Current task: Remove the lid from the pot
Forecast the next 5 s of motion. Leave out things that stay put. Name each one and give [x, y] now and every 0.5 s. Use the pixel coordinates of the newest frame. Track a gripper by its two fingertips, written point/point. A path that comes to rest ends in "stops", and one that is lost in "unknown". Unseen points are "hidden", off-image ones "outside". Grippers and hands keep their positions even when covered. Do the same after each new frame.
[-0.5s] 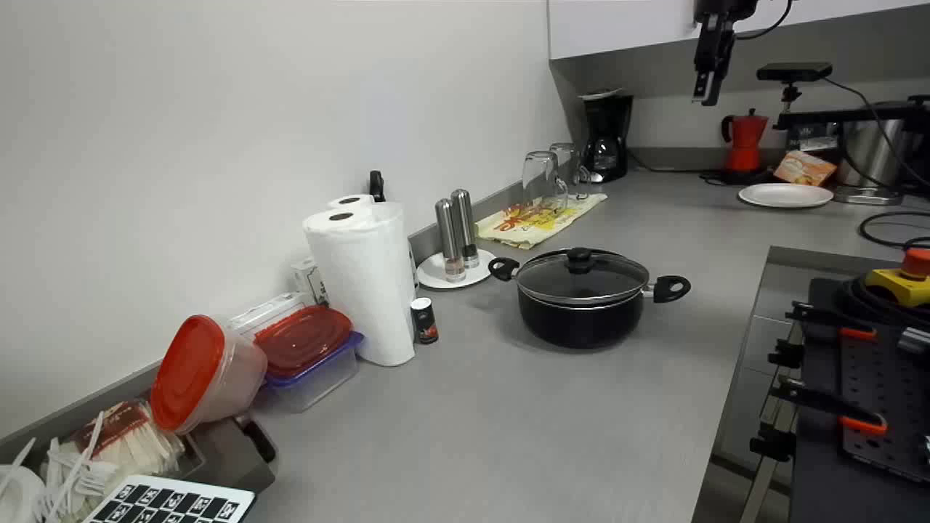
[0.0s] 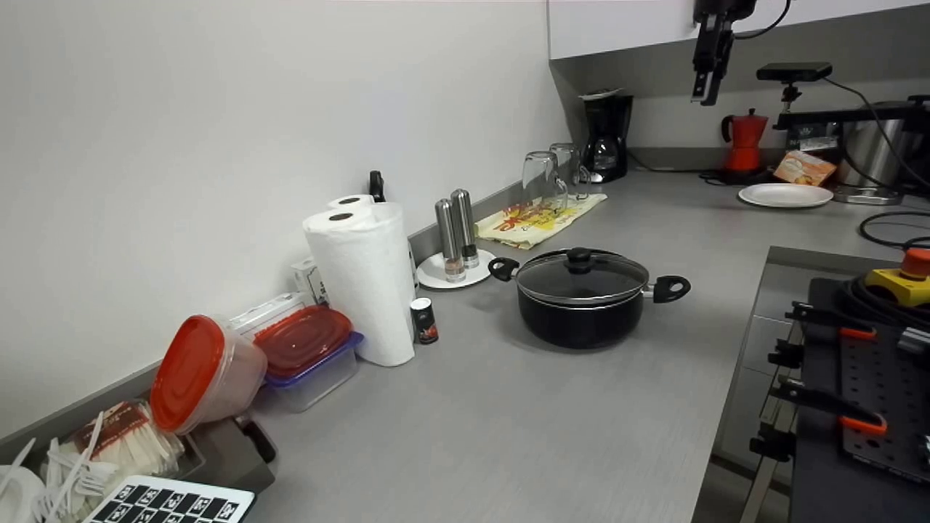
gripper: [708, 105]/[699, 102] [652, 97]/[642, 98] [612, 157]/[598, 165] [602, 219]/[585, 229] [583, 241]/[564, 251] [583, 241]/[564, 251] [585, 240]/[565, 249] [588, 239]/[568, 248] [591, 244]/[571, 252] [594, 253]/[577, 261] [592, 257]/[582, 263]

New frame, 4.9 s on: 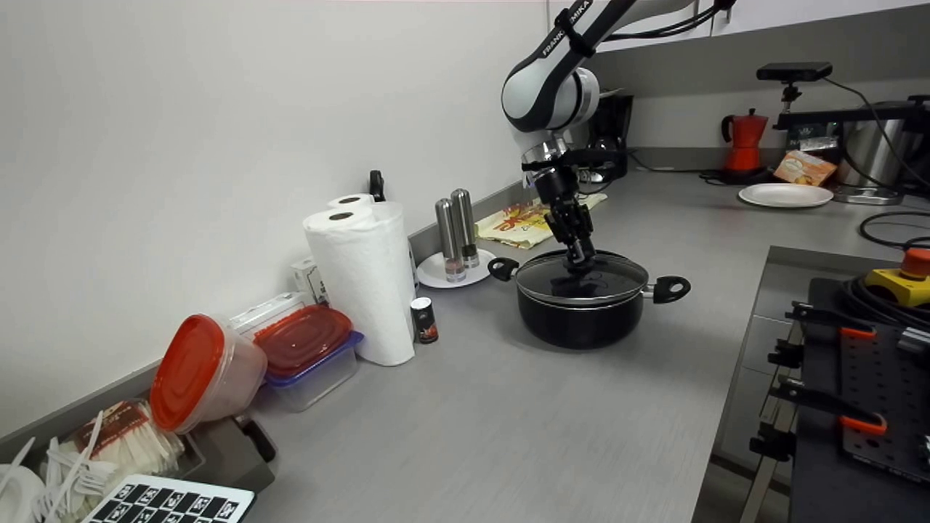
glass pot lid with black knob: [583, 275] [562, 240] [541, 205] [519, 175] [486, 214] [481, 292] [485, 369] [456, 393] [448, 425] [449, 432] [450, 434]
gripper: [592, 258]/[582, 263] [588, 242]/[579, 246] [573, 173]/[566, 179] [531, 145]/[526, 154] [493, 171]/[490, 181] [484, 256]/[485, 270] [486, 328]/[490, 346] [460, 347]/[460, 366] [454, 386]/[454, 407] [457, 395]/[456, 416] [458, 392]/[457, 416]

